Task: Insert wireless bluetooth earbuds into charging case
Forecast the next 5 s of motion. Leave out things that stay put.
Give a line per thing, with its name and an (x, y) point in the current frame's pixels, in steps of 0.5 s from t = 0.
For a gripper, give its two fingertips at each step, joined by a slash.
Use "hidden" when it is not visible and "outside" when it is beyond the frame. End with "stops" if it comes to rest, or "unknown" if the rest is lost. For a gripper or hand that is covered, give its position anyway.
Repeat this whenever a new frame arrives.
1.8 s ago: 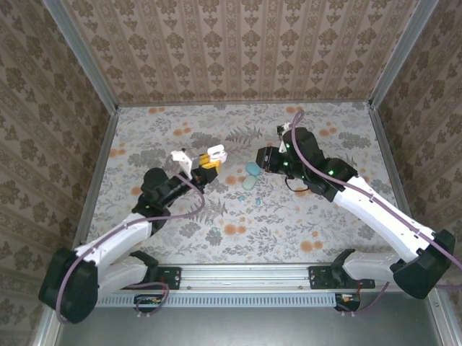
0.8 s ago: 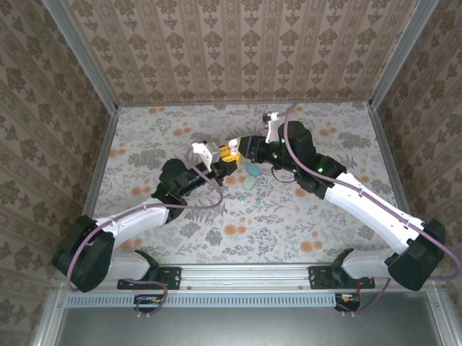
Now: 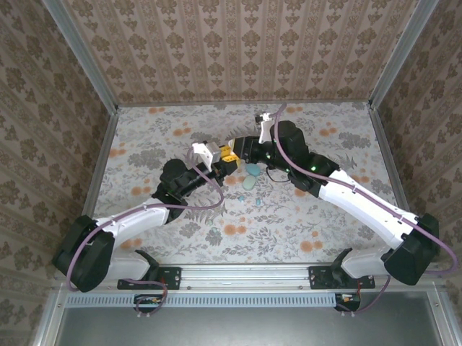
white earbud charging case: (236, 146) (236, 144) (235, 145) (235, 145) (236, 143) (235, 142) (238, 148) (242, 150) (241, 151) (224, 150) hidden
robot's left gripper: (237, 149)/(241, 153) (236, 148)/(239, 151) (236, 147)/(239, 151) (235, 147)/(238, 151) (237, 142)/(240, 146) (234, 147)/(237, 151) (237, 152)/(239, 156) (239, 153)/(242, 157) (239, 151)/(242, 156) (227, 146)/(230, 149) (206, 167)/(209, 166)
robot's right gripper: (232, 143)/(238, 142) (232, 145)/(238, 144) (231, 145)/(240, 144) (243, 131)/(255, 129) (267, 105)/(276, 113) (264, 116)/(272, 125) (252, 126)/(261, 133) (238, 135)/(248, 141) (242, 140)/(252, 144) (262, 139)/(273, 145) (271, 137)/(281, 145)

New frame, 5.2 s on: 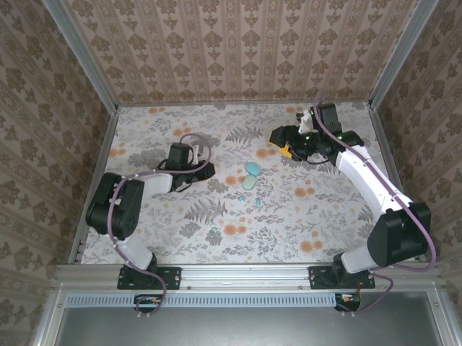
robot's left gripper: (211, 169)/(214, 168) (213, 166)/(218, 164) (207, 168)/(216, 164) (192, 170)/(205, 165) (175, 165)/(189, 160) (171, 165)/(186, 160) (170, 165)/(185, 160) (169, 166)/(184, 162) (165, 170)/(181, 166) stops
robot's right gripper: (268, 141)/(278, 149) (263, 150)/(273, 158) (261, 157)/(272, 165) (250, 178)/(263, 184) (242, 182)/(255, 188) (235, 187)/(247, 192) (232, 184)/(244, 186) (245, 188)/(249, 175) (247, 187)/(246, 173) stops

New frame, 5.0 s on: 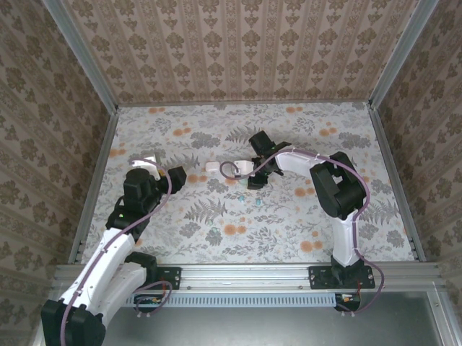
mint green charging case: (247, 180) (246, 180) (246, 173) (246, 166) (245, 160) (243, 162) (243, 162) (243, 162) (244, 161) (243, 158) (242, 157)
robot's left gripper: (164, 170)/(180, 167) (165, 171)/(181, 167) (169, 168)/(185, 166) (205, 161)/(218, 173) (232, 157)/(240, 176) (240, 157)/(245, 172) (240, 158)/(244, 169) (241, 159)/(244, 167) (240, 156)/(242, 164) (239, 155)/(242, 162) (238, 152)/(242, 162)
robot's right gripper: (248, 185)/(247, 175) (248, 185)/(247, 174) (247, 186)/(247, 177) (247, 167)/(247, 157) (247, 169)/(246, 158) (245, 170)/(244, 160) (245, 171)/(244, 160) (245, 172)/(244, 159) (249, 171)/(249, 155) (248, 168)/(248, 153) (247, 165)/(248, 156)

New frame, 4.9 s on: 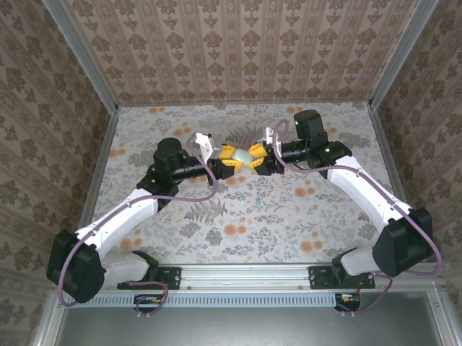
mint green charging case: (243, 157) (242, 158) (242, 157) (241, 156) (239, 153) (235, 149) (236, 147) (238, 145) (238, 145) stops
robot's left gripper: (238, 153)/(242, 161) (238, 154)/(242, 166) (241, 155)/(245, 166) (242, 156)/(245, 164) (238, 151)/(242, 158) (233, 147)/(238, 154) (236, 145)/(240, 152) (236, 144)/(240, 151) (236, 143)/(240, 149) (241, 147)/(244, 155) (238, 144)/(243, 151)
robot's right gripper: (248, 165)/(248, 155) (248, 166)/(248, 157) (248, 166)/(248, 157) (248, 167)/(247, 156) (253, 163)/(256, 145) (257, 150)/(265, 137) (248, 150)/(255, 139) (245, 153)/(251, 143) (244, 149)/(252, 140) (243, 137)/(252, 129) (245, 132)/(252, 129)

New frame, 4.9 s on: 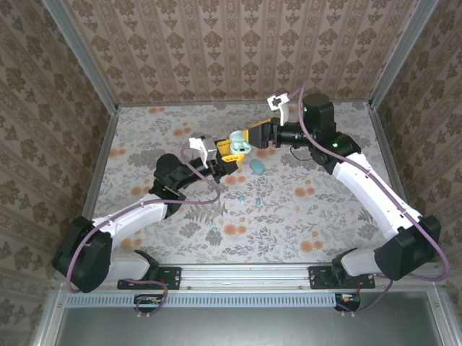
mint green charging case: (240, 143) (239, 140) (240, 140) (240, 140) (239, 140) (238, 139) (238, 139) (236, 138) (224, 142) (198, 143) (168, 148)
robot's left gripper: (239, 145)/(243, 152) (237, 141)/(242, 149) (239, 141)/(243, 149) (240, 142)/(244, 149) (240, 142)/(244, 150) (239, 141)/(244, 149) (239, 141)/(243, 148) (236, 141)/(241, 148) (227, 146)/(232, 153) (194, 145)/(200, 150) (167, 151)/(174, 155)
robot's right gripper: (243, 133)/(251, 128) (245, 139)/(250, 141) (240, 142)/(242, 147) (240, 144)/(242, 146) (240, 144)/(241, 146) (239, 142)/(241, 144) (238, 142)/(240, 145) (243, 137)/(247, 142) (260, 141)/(266, 143) (238, 195)/(245, 196) (214, 221)/(221, 218)

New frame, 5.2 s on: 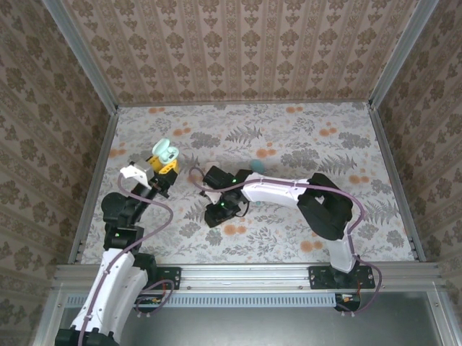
mint green charging case: (165, 151) (165, 152) (165, 152) (165, 152) (167, 151) (168, 151) (168, 151) (178, 151) (191, 151) (204, 152) (220, 155)
mint green earbud: (216, 230) (216, 230) hidden hidden hidden hidden hidden hidden hidden (245, 176) (241, 159)
robot's left gripper: (166, 155)/(173, 159) (165, 155)/(173, 159) (165, 155)/(173, 159) (165, 155)/(173, 159) (169, 154)/(176, 157) (169, 154)/(176, 158) (169, 154)/(176, 158) (170, 154)/(177, 158) (178, 152)/(185, 156) (205, 157)/(211, 162) (220, 159)/(225, 165)
robot's right gripper: (210, 225)/(216, 221) (209, 230)/(214, 226) (210, 231)/(215, 228) (212, 231)/(216, 228) (233, 225)/(238, 223) (229, 223)/(236, 220) (232, 225)/(238, 222) (233, 225)/(238, 223) (231, 213)/(236, 211) (243, 170)/(247, 171) (239, 152)/(242, 154)

